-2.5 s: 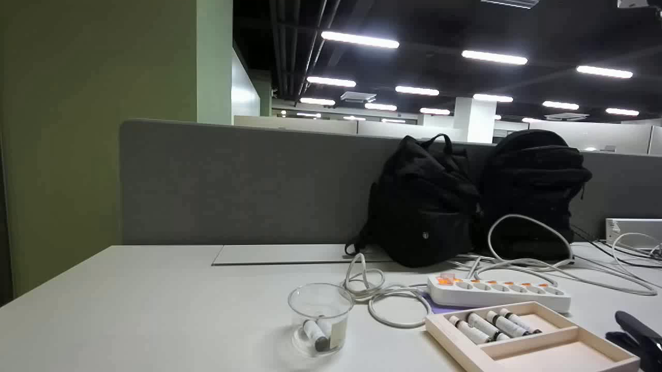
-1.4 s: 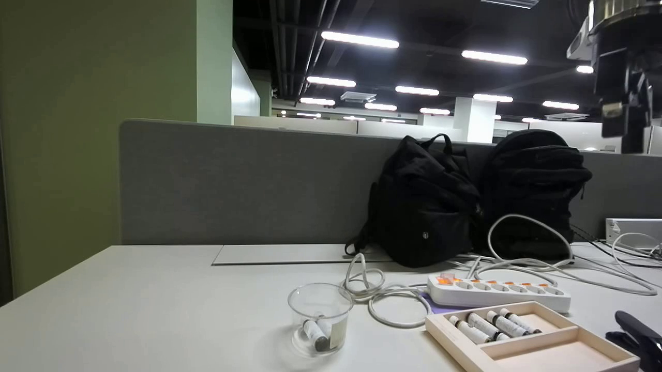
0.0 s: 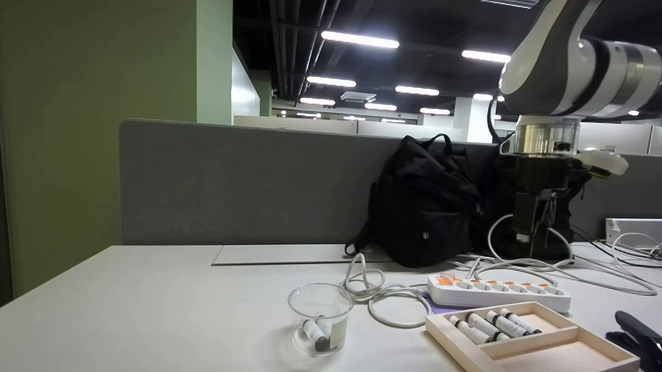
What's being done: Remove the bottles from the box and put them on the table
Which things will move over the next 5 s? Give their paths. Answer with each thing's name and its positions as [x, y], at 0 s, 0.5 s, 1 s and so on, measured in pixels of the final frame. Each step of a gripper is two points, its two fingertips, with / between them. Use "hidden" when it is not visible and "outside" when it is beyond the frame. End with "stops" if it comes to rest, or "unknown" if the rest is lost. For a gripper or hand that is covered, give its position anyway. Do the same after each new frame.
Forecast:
small white-labelled bottle: [470, 330] [470, 330] [470, 330] [470, 330] [473, 316] [449, 296] [414, 287] [401, 307] [392, 326] stops
small white-labelled bottle: [487, 329] [487, 329] [487, 329] [487, 329] [488, 318] [462, 296] [425, 285] [412, 305] [405, 323] stops
gripper: [537, 246]/[524, 254] [518, 284]/[502, 295] [512, 293]/[497, 305] [494, 320]/[481, 337] [486, 331]/[479, 341] [457, 325]/[457, 325] [412, 304]/[412, 304] [401, 339]/[401, 339] [403, 335]/[394, 338] [410, 303]/[395, 307] [488, 278]/[472, 283]

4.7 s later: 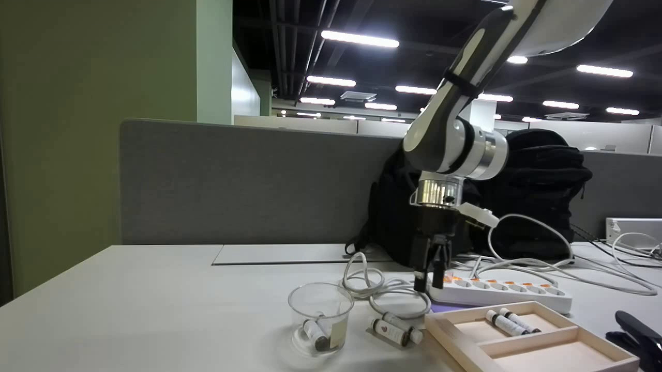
small white-labelled bottle: [390, 332] [392, 329] [393, 327] [393, 327] [393, 327] [393, 327] [393, 327] [393, 327] [393, 327] [388, 331] [375, 344]
small white-labelled bottle: [506, 324] [506, 324] [506, 324] [506, 324] [503, 324] [488, 318] [472, 312] [447, 296] [411, 291] [397, 315] [389, 332]
gripper: [436, 287]/[421, 291] [529, 282]/[511, 287] [551, 305]/[531, 310] [530, 316]/[510, 324] [515, 322]/[495, 331] [509, 336]/[496, 342] [498, 338]/[492, 341] [456, 301]/[450, 303] [415, 294]/[410, 296] [407, 319]/[400, 323] [424, 295]/[409, 301]

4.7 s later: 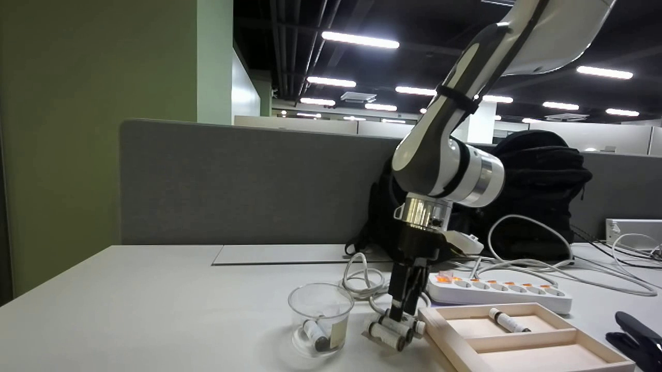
small white-labelled bottle: [385, 335] [370, 348] stops
small white-labelled bottle: [509, 322] [509, 322] [509, 322] [509, 322] [508, 322] [500, 320] [452, 286] [382, 240] [352, 236] [333, 268] [314, 301]
gripper: [409, 313]/[397, 319] [462, 282]/[445, 288] [550, 288]/[527, 292] [547, 312]/[522, 318] [521, 327]/[506, 333] [508, 326]/[502, 329] [456, 290]/[450, 292] [383, 243]/[377, 239] [354, 247]/[349, 238] [342, 284]/[335, 274] [338, 295]/[325, 275]

